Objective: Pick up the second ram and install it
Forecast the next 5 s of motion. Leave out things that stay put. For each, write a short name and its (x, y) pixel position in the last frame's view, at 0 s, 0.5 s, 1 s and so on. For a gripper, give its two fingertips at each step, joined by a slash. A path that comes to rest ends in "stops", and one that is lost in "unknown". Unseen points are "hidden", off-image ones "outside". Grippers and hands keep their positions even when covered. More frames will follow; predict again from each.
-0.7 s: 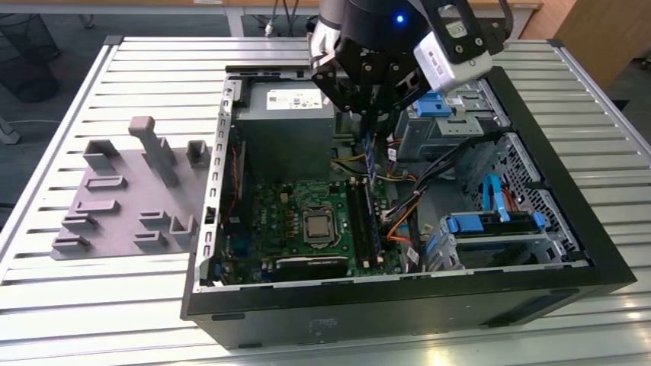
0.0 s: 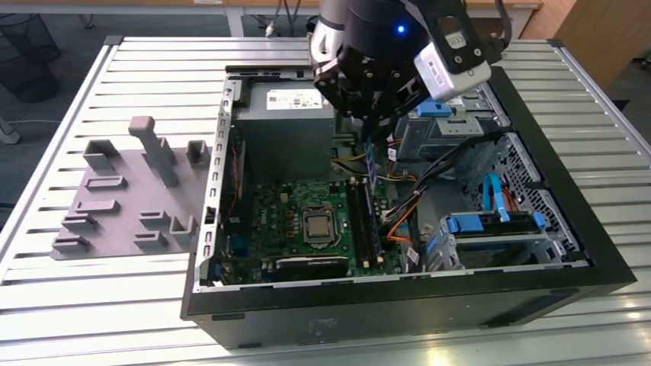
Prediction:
RAM stick: (370, 166) (371, 169) (371, 171) (371, 172) (371, 174) (371, 175) (370, 177) (370, 179) (370, 181) stops
gripper: (367, 144)/(364, 144) (368, 146)/(365, 146) (368, 147)/(365, 147) (368, 148)/(365, 148) (368, 149)/(365, 149) (368, 150)/(365, 150) (367, 153)/(364, 153) (366, 157)/(363, 157) (366, 159)/(363, 159) (366, 160)/(363, 160) (367, 164)/(364, 164)

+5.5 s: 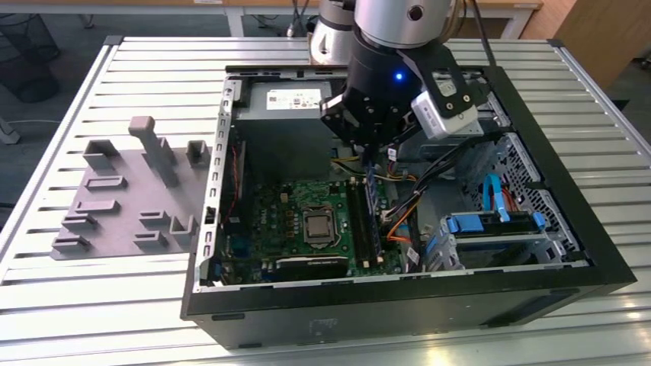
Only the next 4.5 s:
RAM stick: (371, 188) (371, 191) (370, 194) (369, 197) (369, 200) (368, 203) (368, 206) (367, 208) stops
gripper: (368, 166)/(365, 166) (368, 169)/(365, 169) (367, 172)/(364, 172) (366, 176)/(363, 176) (365, 180)/(362, 180) (364, 183)/(361, 183) (364, 185)/(361, 185) (363, 187)/(361, 187) stops

